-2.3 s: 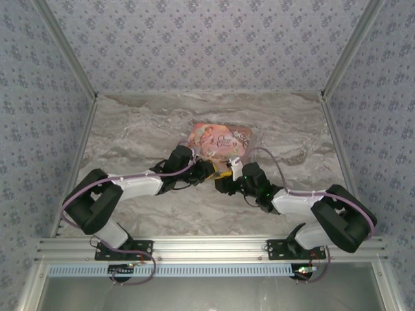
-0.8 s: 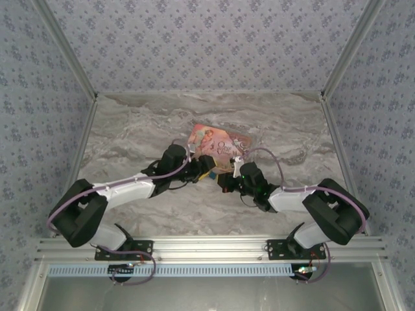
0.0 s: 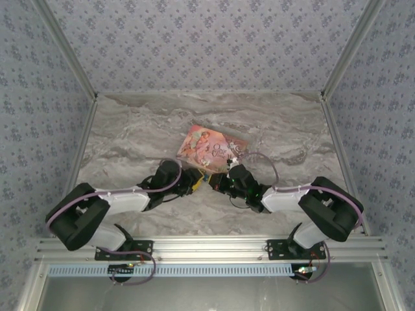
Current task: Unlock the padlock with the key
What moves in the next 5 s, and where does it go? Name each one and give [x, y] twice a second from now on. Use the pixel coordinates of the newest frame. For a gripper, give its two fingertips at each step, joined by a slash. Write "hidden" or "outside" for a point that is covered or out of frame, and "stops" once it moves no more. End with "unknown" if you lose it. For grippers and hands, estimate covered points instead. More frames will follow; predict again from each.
robot's left gripper: [200, 181]/[203, 176] [203, 179]/[205, 175] [204, 178]/[206, 174] [205, 176]/[205, 175] stops
robot's right gripper: [209, 179]/[209, 179] [209, 178]/[210, 178] [208, 178]/[208, 178] [209, 174]/[216, 177] [221, 169]/[234, 159] [227, 180]/[236, 163] [219, 187]/[223, 173] [213, 185]/[215, 176] [212, 181]/[214, 177] [212, 178]/[212, 177] [211, 177]/[212, 176]

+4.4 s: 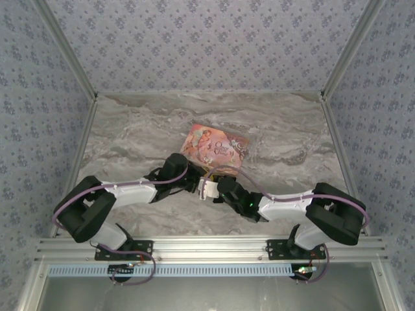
pink illustrated box: [215, 149] [214, 149] [213, 149] [213, 148] [213, 148] [214, 147] [215, 146] [215, 146] [213, 148] [209, 152] [205, 156]
small blue padlock: [205, 174] hidden hidden [206, 173] [210, 174] [210, 174] [210, 174] [210, 174] [212, 174] [216, 174] [220, 174]
small metal key: hidden hidden hidden [210, 179] [213, 179] [213, 179] [213, 179] [213, 179] [214, 179] [219, 179] [223, 179]
robot's left gripper: [207, 175]/[207, 174] [207, 174]/[207, 173] [205, 173]/[206, 172] [205, 175]/[207, 170] [194, 174]/[199, 161] [173, 166]/[182, 154] [163, 155]/[177, 141] [175, 147]/[191, 137] [176, 156]/[192, 147] [173, 164]/[189, 154] [175, 177]/[192, 167]
robot's right gripper: [212, 179]/[212, 177] [212, 177]/[212, 176] [210, 176]/[210, 176] [210, 176]/[211, 176] [214, 180]/[214, 180] [219, 178]/[220, 179] [221, 175]/[230, 180] [226, 170]/[240, 178] [227, 165]/[240, 175] [227, 152]/[239, 162] [231, 145]/[244, 152]

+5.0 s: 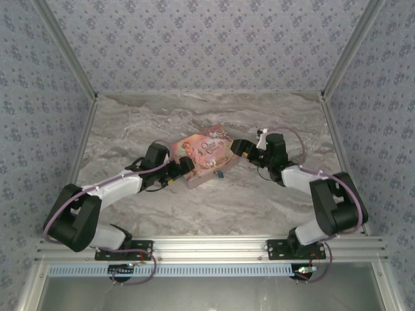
pink illustrated box: [205, 156] [204, 156] [204, 155] [204, 155] [204, 154] [205, 154] [206, 154] [206, 152] [206, 150] [206, 148] [204, 145]
small blue padlock: [220, 174] [218, 174] [217, 174] [217, 174] [218, 173] [219, 173] [219, 174] [219, 172] [220, 170] [222, 167] [222, 163]
robot's right gripper: [231, 145]/[244, 152] [222, 177]/[236, 175] [215, 182]/[228, 178] [215, 178]/[223, 175] [217, 175]/[218, 174] [218, 176]/[219, 176] [216, 176]/[217, 176] [217, 174]/[218, 174] [219, 172]/[220, 172] [221, 170]/[222, 170] [220, 164]/[221, 165]

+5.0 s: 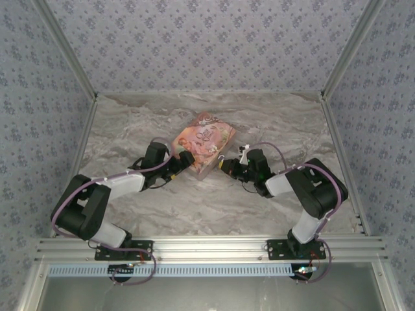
pink illustrated box: [204, 145] [202, 146] [199, 148] [197, 151] [195, 151] [194, 153] [194, 153] [193, 152] [192, 152] [191, 152] [187, 154]
small blue padlock: [222, 163] [220, 164] [218, 165] [215, 169] [213, 171] [211, 172] [211, 172] [212, 170] [215, 167] [217, 163] [226, 157]
small metal key: hidden hidden hidden [213, 177] [211, 179] [208, 180] [208, 180] [209, 178] [211, 174] [213, 170] [222, 164]
robot's left gripper: [178, 172]/[192, 161] [176, 172]/[191, 161] [172, 172]/[187, 161] [158, 173]/[176, 163] [181, 152]/[197, 146] [198, 154]/[214, 149] [198, 156]/[212, 152] stops
robot's right gripper: [220, 164]/[221, 165] [219, 166]/[220, 166] [219, 167]/[219, 168] [216, 171]/[217, 171] [212, 174]/[212, 174] [210, 176]/[211, 176] [210, 175]/[211, 175] [211, 173]/[212, 173] [212, 171]/[212, 171] [216, 165]/[216, 166] [225, 157]/[226, 157]

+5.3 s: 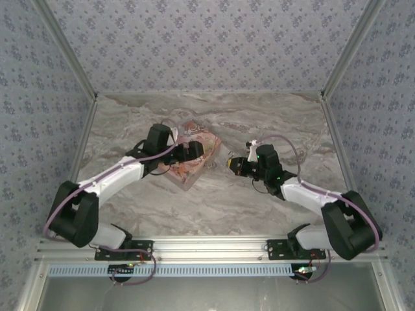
small blue padlock: [230, 161] [227, 183] [224, 197] stops
small metal key: [228, 168] [226, 190] [224, 205] stops
robot's left gripper: [186, 155]/[203, 150] [158, 140]/[175, 135] [153, 146]/[171, 140] [148, 144]/[167, 139] [127, 139]/[150, 134] [100, 146]/[124, 135] [99, 164]/[122, 154] [102, 163]/[125, 153] [112, 161]/[135, 156] [121, 154]/[143, 153] [117, 148]/[138, 146]
robot's right gripper: [229, 163]/[230, 163] [226, 184]/[227, 184] [224, 200]/[225, 200] [227, 196]/[233, 196] [255, 163]/[267, 164] [287, 159]/[309, 167] [288, 161]/[310, 168] [276, 152]/[298, 154] [275, 146]/[297, 147] stops

